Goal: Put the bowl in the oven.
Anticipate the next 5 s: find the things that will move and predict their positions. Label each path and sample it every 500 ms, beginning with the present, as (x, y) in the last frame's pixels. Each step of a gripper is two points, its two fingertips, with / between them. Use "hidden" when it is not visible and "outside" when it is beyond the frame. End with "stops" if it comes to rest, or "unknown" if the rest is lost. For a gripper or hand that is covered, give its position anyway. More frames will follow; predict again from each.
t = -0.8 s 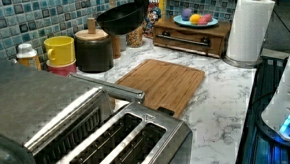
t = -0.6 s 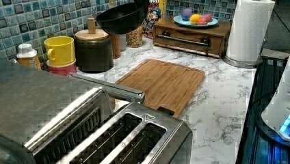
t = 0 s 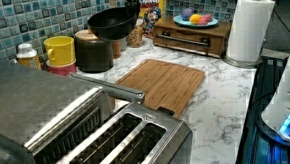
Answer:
black bowl: (112, 24) (100, 37) (95, 51) (89, 64) (85, 76) (82, 85) hidden hidden hidden hidden hidden
robot gripper: (131, 18)/(135, 17) (119, 30)/(123, 29) (113, 43)/(116, 42) (107, 56)/(110, 54) (100, 68)/(104, 67) (94, 80)/(97, 78) (87, 88)/(90, 86) (81, 93)/(84, 91) (77, 95)/(80, 94) (74, 99)/(78, 97) (72, 102)/(75, 101)

